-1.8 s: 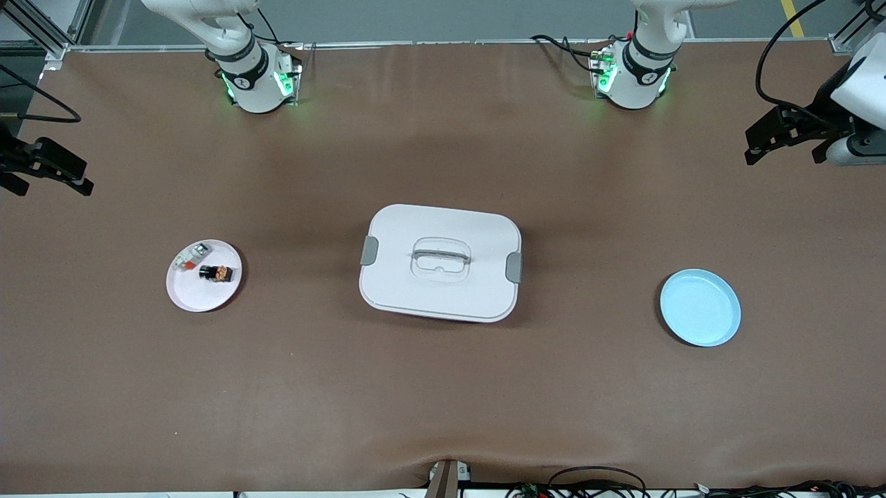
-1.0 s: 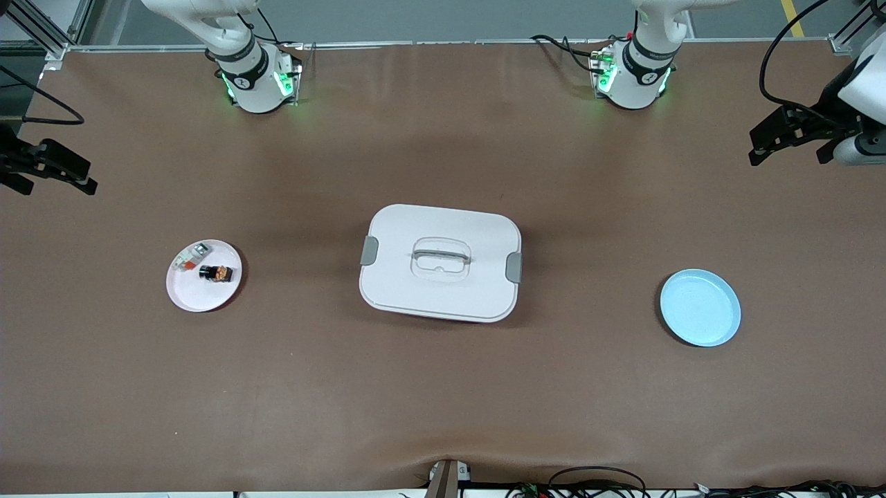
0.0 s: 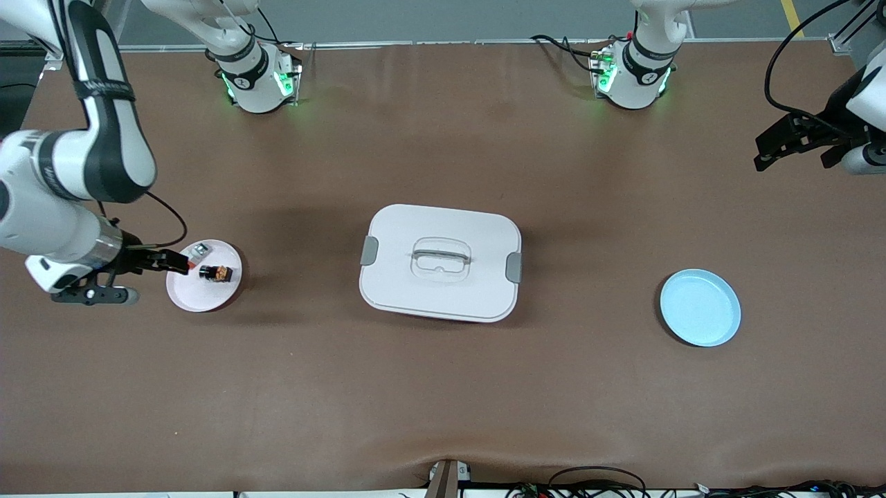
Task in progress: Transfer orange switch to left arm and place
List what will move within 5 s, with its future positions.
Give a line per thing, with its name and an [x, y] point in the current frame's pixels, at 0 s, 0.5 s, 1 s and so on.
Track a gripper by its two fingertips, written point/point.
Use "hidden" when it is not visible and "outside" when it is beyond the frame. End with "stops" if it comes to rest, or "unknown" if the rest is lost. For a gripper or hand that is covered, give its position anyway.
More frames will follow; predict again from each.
orange and black switch: [216, 274] [216, 274] [216, 274] [216, 274] [216, 274] [216, 273] [213, 268] [201, 249] [294, 209] [406, 185] [476, 180]
robot's left gripper: [759, 166]/[820, 163] [760, 167]/[821, 164] [760, 167]/[820, 164] [760, 166]/[820, 163] [760, 166]/[820, 163] [769, 161]/[830, 157] [769, 161]/[830, 156] [766, 165]/[826, 161] [758, 177]/[817, 174] [743, 169]/[800, 169] [643, 165]/[694, 179]
robot's right gripper: [140, 269]/[183, 269] [173, 273]/[211, 274] [185, 275]/[221, 276] [195, 275]/[229, 276] [200, 268]/[234, 269] [206, 268]/[231, 269] [198, 266]/[225, 267] [181, 243]/[211, 246] [266, 194]/[296, 206] [401, 152]/[425, 172] [474, 155]/[491, 183]

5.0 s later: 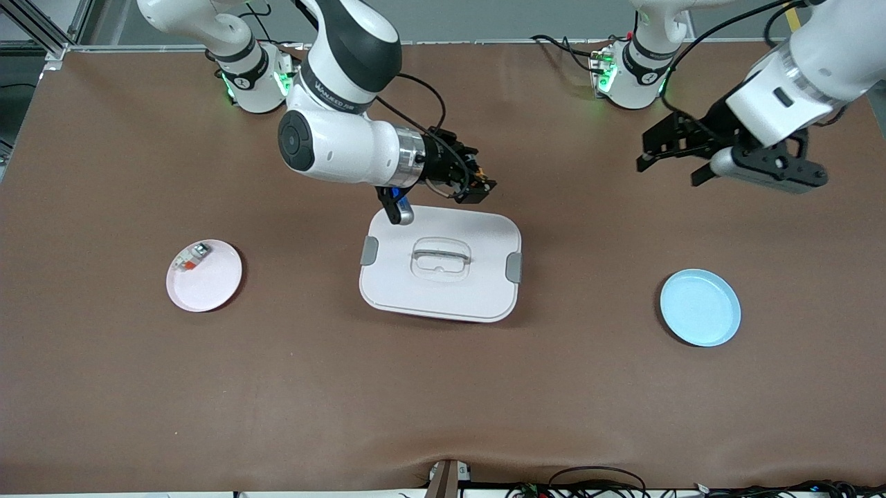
orange and black switch: [479, 180] [515, 180] [536, 181] [541, 181] [541, 181] [541, 181] [541, 181] [541, 183] [588, 206] [637, 232] hidden
robot's left gripper: [639, 167]/[688, 181] [580, 177]/[621, 194] [558, 161]/[592, 183] [553, 165]/[580, 185] [540, 168]/[565, 187] [529, 174]/[549, 189] [521, 182]/[534, 191] [522, 184]/[534, 192] [571, 210]/[586, 218] [631, 234]/[647, 241] [661, 256]/[675, 268]
robot's right gripper: [477, 155]/[494, 184] [529, 159]/[538, 191] [549, 159]/[554, 195] [551, 159]/[556, 195] [552, 160]/[556, 196] [552, 159]/[556, 196] [552, 160]/[556, 196] [552, 161]/[557, 197] [548, 157]/[554, 204] [514, 170]/[528, 208] [414, 185]/[442, 207]

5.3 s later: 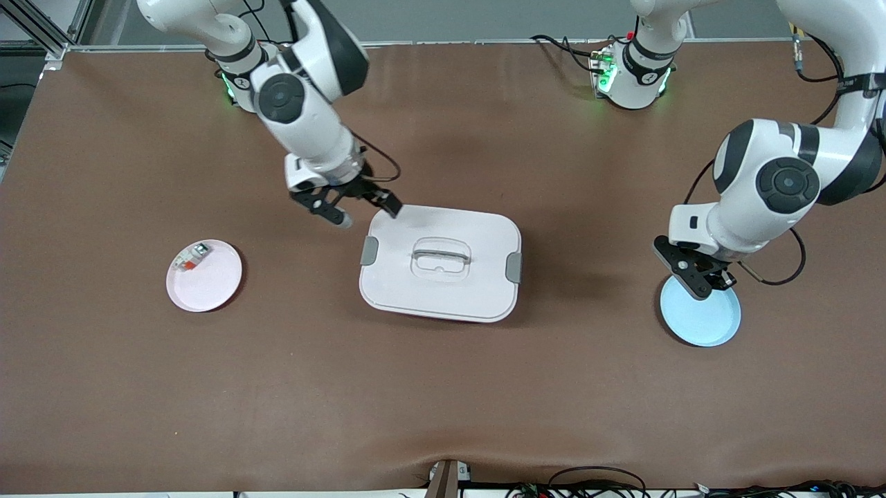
robot's left gripper: [679, 266]/[690, 278] [696, 283]/[701, 297] [699, 294]/[702, 307] [700, 298]/[703, 312] [696, 297]/[700, 316] [703, 294]/[714, 330] [724, 290]/[748, 327] [753, 277]/[797, 307] [766, 279]/[819, 296] [772, 260]/[833, 266] [757, 206]/[819, 205]
robot's right gripper: [362, 197]/[395, 214] [238, 232]/[278, 239] [149, 240]/[194, 240] [102, 229]/[153, 229] [74, 220]/[129, 220] [62, 221]/[119, 220] [65, 223]/[121, 222] [65, 223]/[121, 223] [58, 218]/[115, 217] stops

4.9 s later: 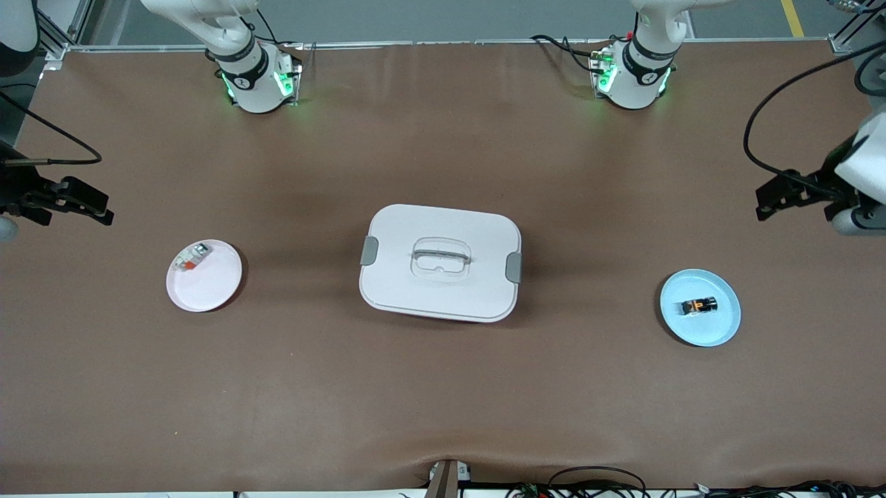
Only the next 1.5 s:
robot's left gripper: [762, 217]/[824, 218] [758, 177]/[818, 174] [750, 158]/[809, 155] [756, 159]/[816, 155]

